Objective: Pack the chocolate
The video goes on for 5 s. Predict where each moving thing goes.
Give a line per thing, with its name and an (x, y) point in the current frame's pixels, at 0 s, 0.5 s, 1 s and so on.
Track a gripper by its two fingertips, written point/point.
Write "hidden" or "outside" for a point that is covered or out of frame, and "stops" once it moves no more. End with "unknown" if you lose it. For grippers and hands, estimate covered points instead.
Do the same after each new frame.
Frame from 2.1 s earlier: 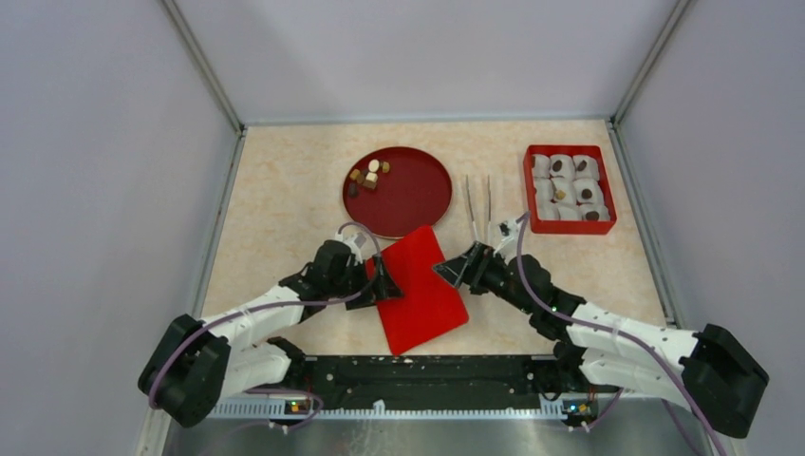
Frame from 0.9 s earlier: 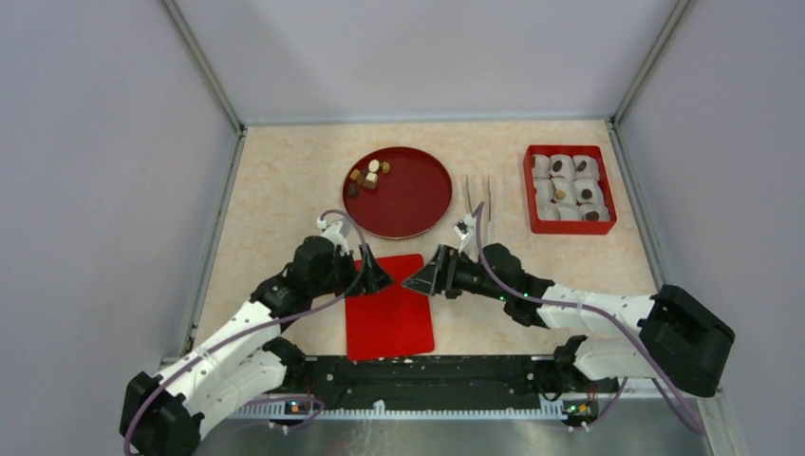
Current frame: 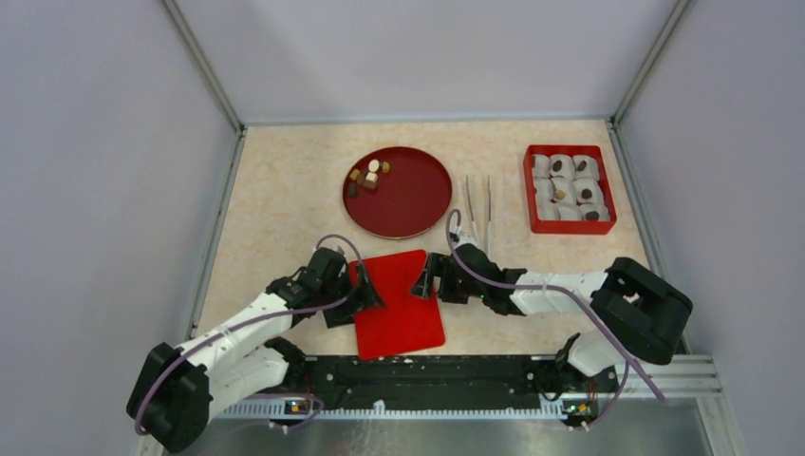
red square lid: (396, 304) (398, 297) (394, 287) (395, 285) (388, 279) (383, 271) (377, 263) (387, 255) (413, 239) (438, 211) (449, 187)
red chocolate box with paper cups: (569, 189) (569, 189) (569, 189) (569, 189) (569, 189) (573, 198) (577, 207) (559, 231) (543, 248) stops
robot's left gripper: (357, 320)/(385, 306) (367, 314)/(391, 301) (387, 282)/(402, 275) (379, 269)/(381, 269) (378, 263)/(380, 263) (370, 255)/(372, 255) (369, 252)/(371, 252) (374, 247)/(376, 247) (404, 231)/(405, 231) (409, 186)/(409, 186) (402, 175)/(401, 175)
robot's right gripper: (410, 292)/(433, 295) (414, 283)/(437, 288) (405, 294)/(425, 300) (411, 294)/(433, 298) (489, 210)/(520, 218) (531, 204)/(543, 206) (537, 211)/(537, 211) (515, 252)/(515, 252) (491, 252)/(518, 256) (477, 225)/(495, 216) (475, 236)/(476, 219)

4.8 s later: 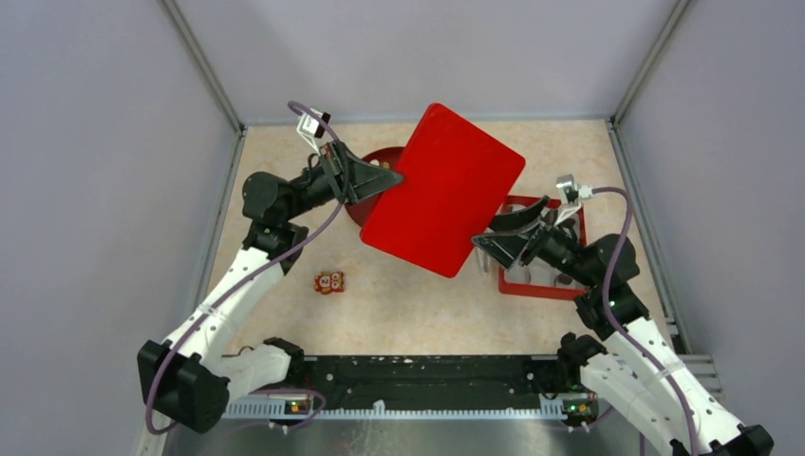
red square lid: (443, 190) (457, 181) (471, 173) (505, 188) (519, 205) (512, 200) (516, 206) (519, 211) (525, 216) (527, 221) (532, 224)
robot's left gripper: (404, 174)/(403, 174) (402, 176)/(401, 176) (404, 180)/(400, 179) (386, 176)/(405, 175) (426, 221)/(444, 219) (457, 228)/(475, 228) (477, 233)/(493, 235) (483, 239)/(497, 237) (494, 253)/(507, 251) (495, 260)/(506, 256) (498, 263)/(510, 259)
robot's right gripper: (473, 233)/(482, 218) (473, 228)/(471, 223) (477, 204)/(478, 204) (507, 201)/(509, 201) (527, 209)/(529, 209) (523, 205)/(524, 205) (526, 206)/(527, 207) (529, 214)/(531, 215) (535, 220)/(538, 221) (536, 228)/(541, 230) (540, 231)/(547, 233)

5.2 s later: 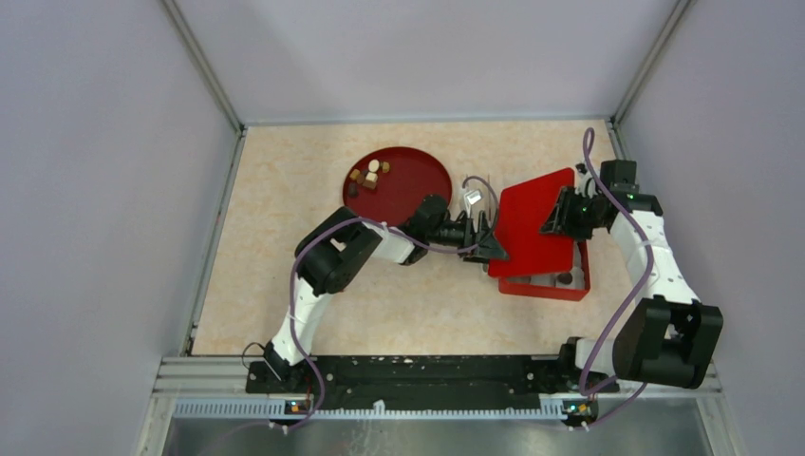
red square lid: (533, 224) (537, 226) (545, 225) (556, 223) (561, 222) (568, 223) (560, 213) (591, 214) (613, 216) stops
red chocolate box with paper cups: (543, 248) (547, 248) (553, 248) (562, 252) (567, 254) (598, 264) (605, 265) stops
robot's left gripper: (499, 262)/(510, 258) (501, 262)/(511, 257) (507, 266)/(518, 262) (512, 270)/(526, 269) (513, 268)/(529, 269) (518, 260)/(534, 263) stops
robot's right gripper: (541, 231)/(550, 234) (544, 234)/(557, 238) (553, 229)/(570, 235) (566, 225)/(583, 232) (571, 222)/(583, 227) (574, 221)/(576, 222) (567, 213)/(569, 214) (614, 201)/(616, 202) (617, 216)/(619, 217) (629, 214)/(632, 215) (617, 215)/(620, 216)

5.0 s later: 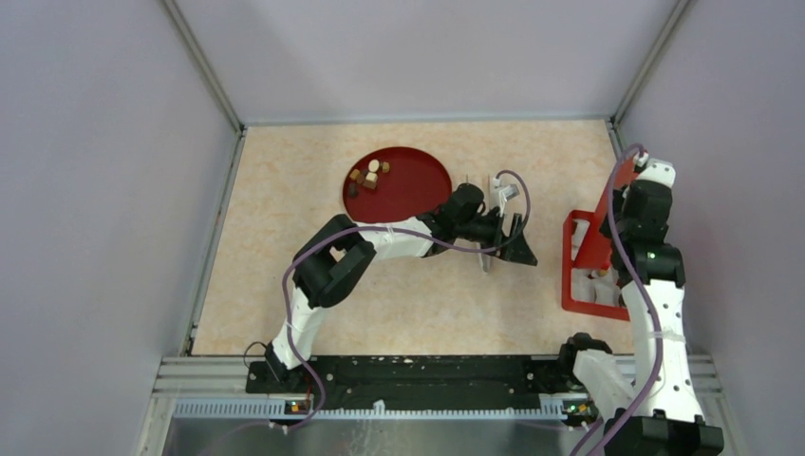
red square lid: (609, 214) (591, 212) (572, 209) (553, 206) (556, 203) (559, 204) (548, 216) (542, 227) (543, 231) stops
red chocolate box with paper cups: (605, 265) (591, 262) (575, 259) (560, 256) (552, 255) stops
robot's left gripper: (519, 257)/(537, 262) (516, 261)/(533, 267) (507, 260)/(525, 266) (500, 255)/(518, 261) (494, 252)/(512, 257) (491, 241)/(508, 248) (491, 242)/(505, 247) (494, 244)/(508, 248) (500, 248)/(515, 251) (500, 252)/(516, 255) (502, 256)/(518, 259)
robot's right gripper: (615, 216)/(618, 216) (595, 213)/(597, 213) (574, 211)/(576, 212) (554, 204)/(556, 204) (545, 203)/(547, 204) (569, 201)/(571, 202) (559, 215)/(560, 216) (554, 225)/(555, 225) (555, 229)/(556, 230) stops

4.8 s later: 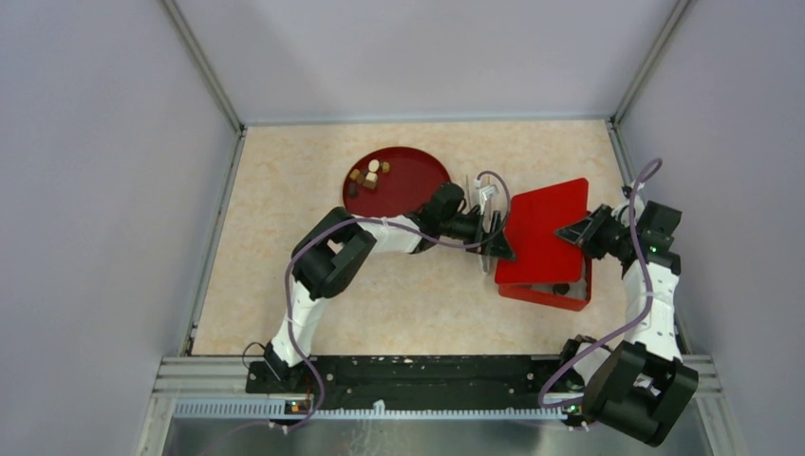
red square lid: (543, 234) (546, 238) (546, 241) (547, 244) stops
robot's left gripper: (502, 256)/(517, 258) (504, 256)/(519, 258) (505, 256)/(520, 258) (506, 256)/(521, 258) (506, 256)/(522, 259) (500, 248)/(521, 254) (502, 250)/(526, 261) (506, 246)/(531, 259) (507, 244)/(533, 257) (502, 242)/(528, 256) (508, 246)/(534, 260)
robot's right gripper: (557, 232)/(558, 233) (559, 234)/(566, 240) (568, 237)/(580, 247) (580, 241)/(593, 252) (584, 242)/(599, 254) (585, 242)/(599, 254) (585, 240)/(600, 252) (592, 239)/(607, 252) stops

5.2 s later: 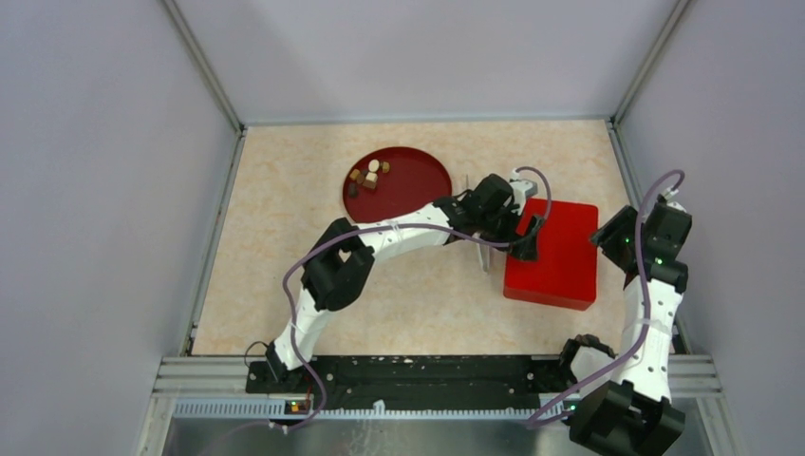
robot's left gripper: (511, 245)/(537, 259) (513, 244)/(539, 257) (487, 229)/(514, 246) (401, 236)/(432, 245) (393, 232)/(425, 242) (392, 233)/(424, 242) (392, 239)/(423, 247) (391, 244)/(421, 252) stops
robot's right gripper: (594, 235)/(609, 248) (586, 222)/(602, 235) (557, 228)/(581, 242) (488, 277)/(516, 283) (482, 266)/(514, 273) (492, 258)/(528, 265) (530, 200)/(564, 212) (528, 191)/(562, 202) (524, 196)/(557, 204) (541, 169)/(578, 179) (568, 189)/(603, 203)

